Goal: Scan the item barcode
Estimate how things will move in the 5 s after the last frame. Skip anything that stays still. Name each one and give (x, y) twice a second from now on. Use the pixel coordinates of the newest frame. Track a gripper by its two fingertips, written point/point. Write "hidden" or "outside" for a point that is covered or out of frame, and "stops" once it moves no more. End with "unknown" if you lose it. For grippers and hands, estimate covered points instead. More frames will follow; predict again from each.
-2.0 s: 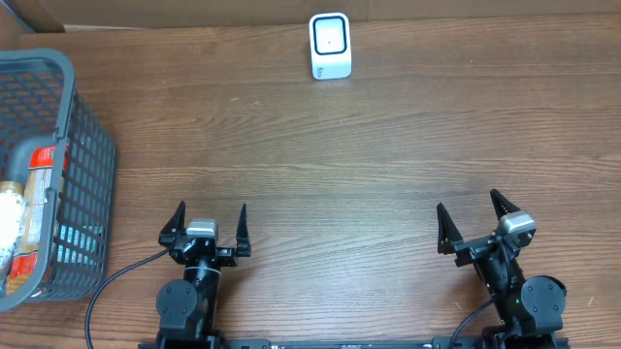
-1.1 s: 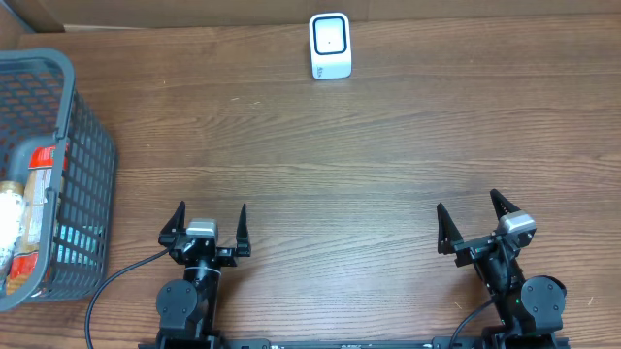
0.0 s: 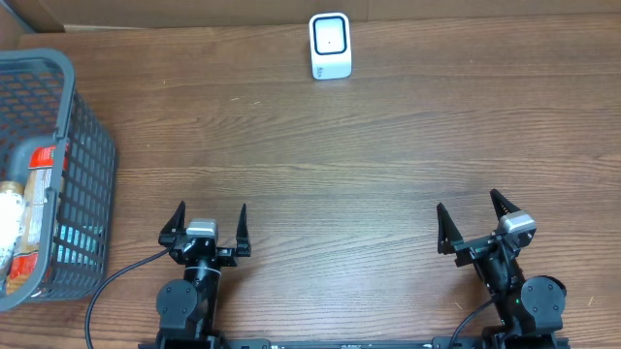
robot's left gripper: (188, 200)/(240, 203) (188, 200)/(240, 203) (188, 200)/(240, 203) (188, 200)/(240, 203) (188, 200)/(240, 203) (185, 200)/(238, 203) (176, 181)/(234, 188) (169, 124)/(230, 134) (169, 71)/(230, 79) outside outside

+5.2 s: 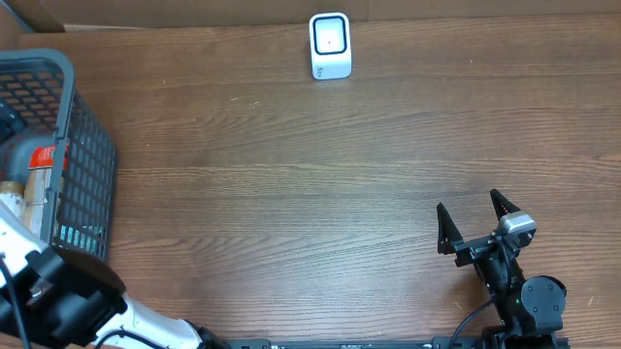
orange spaghetti packet: (35, 219) (35, 219) (36, 219) (39, 218) (43, 216) (43, 213) (24, 178) (6, 149) (7, 138) (18, 118) (80, 107)
robot's left gripper: outside/(16, 118) (12, 186)/(57, 161) (24, 199)/(71, 182) (34, 199)/(76, 185) (49, 192)/(61, 188) (48, 190)/(52, 189) outside outside outside outside (66, 70)/(72, 70)

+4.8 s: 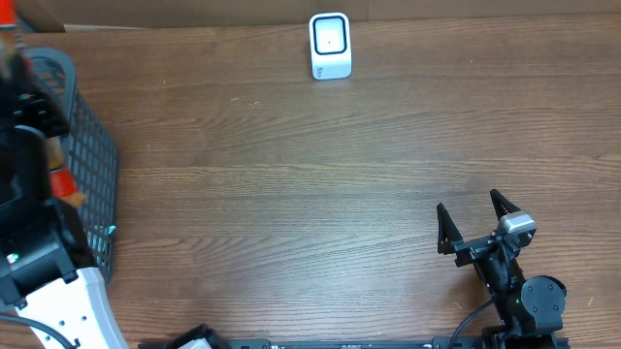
orange spaghetti packet: (34, 97) (150, 121) (240, 157) (286, 181) (307, 182) (318, 179) (329, 183) (319, 182) (322, 197) stops
robot's left gripper: outside/(3, 67) (147, 87)/(152, 87) (255, 129)/(259, 129) (304, 169)/(307, 170) (324, 162)/(327, 164) (338, 165)/(340, 168) (350, 170)/(352, 173) (336, 162)/(339, 164) (316, 154)/(354, 170) (266, 60)/(318, 72) outside/(37, 63)

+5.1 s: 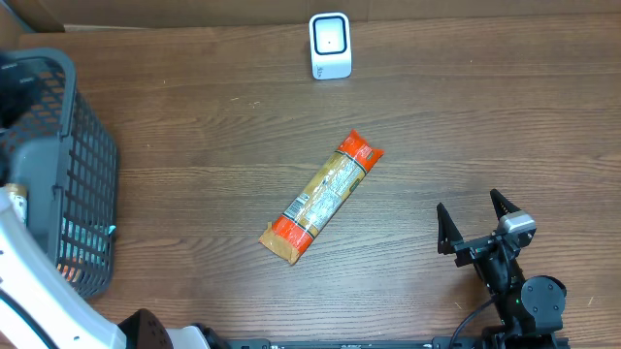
white tube with gold cap: (8, 238) (8, 238) (8, 238) (8, 238) (8, 238) (13, 235) (15, 232) (9, 194) (30, 142) (114, 118) (206, 137)
robot's left gripper: outside/(1, 76) outside outside/(18, 159) outside/(27, 189) outside/(41, 211) (5, 238)/(49, 222) (33, 234)/(35, 234) (54, 197)/(56, 197) outside (82, 105)/(84, 105) (220, 151)/(221, 151)

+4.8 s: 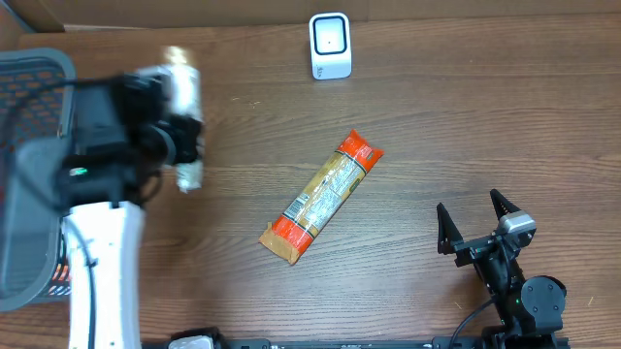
white tube with gold cap: (185, 120) (246, 171) (268, 193) stops
teal packet: hidden (82, 234) (82, 234) hidden (82, 234) (82, 234) (82, 234) (82, 234) (83, 234) (78, 230) (82, 201)
robot's left gripper: (194, 131)/(196, 131) (248, 175)/(249, 176) (231, 167)/(274, 169) (157, 91)/(213, 83) outside (2, 222)/(19, 168) (52, 248)/(72, 201) (59, 255)/(80, 211) (75, 244)/(86, 222) (78, 231)/(79, 230) (11, 206)/(12, 204)

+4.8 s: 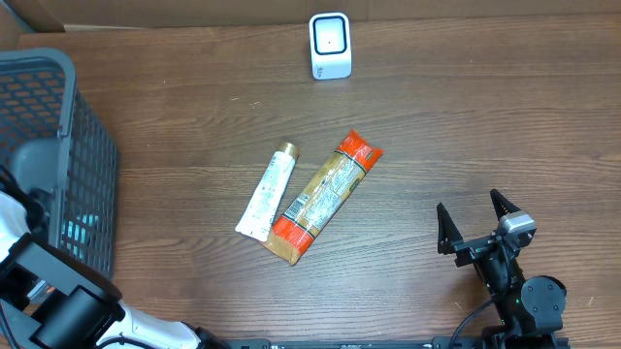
teal packet: (76, 228) (90, 171) (105, 113) (145, 120) (195, 149) (238, 174) stops
robot's left gripper: (59, 221)/(60, 220) outside (34, 80)/(35, 79) (209, 119)/(210, 119) (226, 151)/(241, 153) (203, 127)/(249, 128) (78, 92)/(129, 59) outside outside/(15, 195) (38, 272)/(60, 226) (60, 284)/(75, 255)

